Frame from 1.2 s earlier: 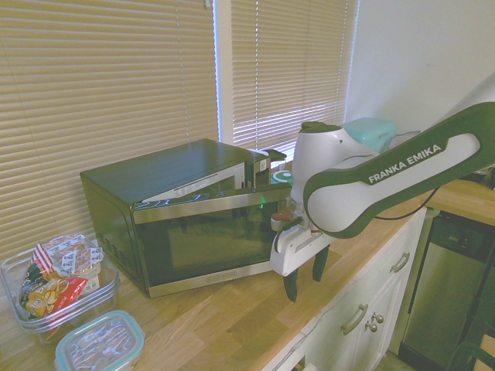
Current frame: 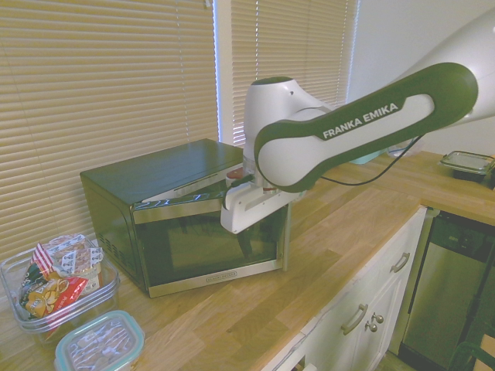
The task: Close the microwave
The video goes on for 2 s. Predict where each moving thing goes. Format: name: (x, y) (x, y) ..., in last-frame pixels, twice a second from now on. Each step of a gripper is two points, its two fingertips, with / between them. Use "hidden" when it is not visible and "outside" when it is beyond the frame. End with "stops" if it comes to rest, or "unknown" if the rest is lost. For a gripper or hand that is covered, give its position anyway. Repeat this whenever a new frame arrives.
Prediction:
black microwave: (186, 218) (181, 217) (176, 215) stops
gripper: (274, 238)/(249, 254) (260, 212)/(234, 224) (240, 200)/(215, 210) (234, 193)/(210, 202) (240, 195)/(216, 205)

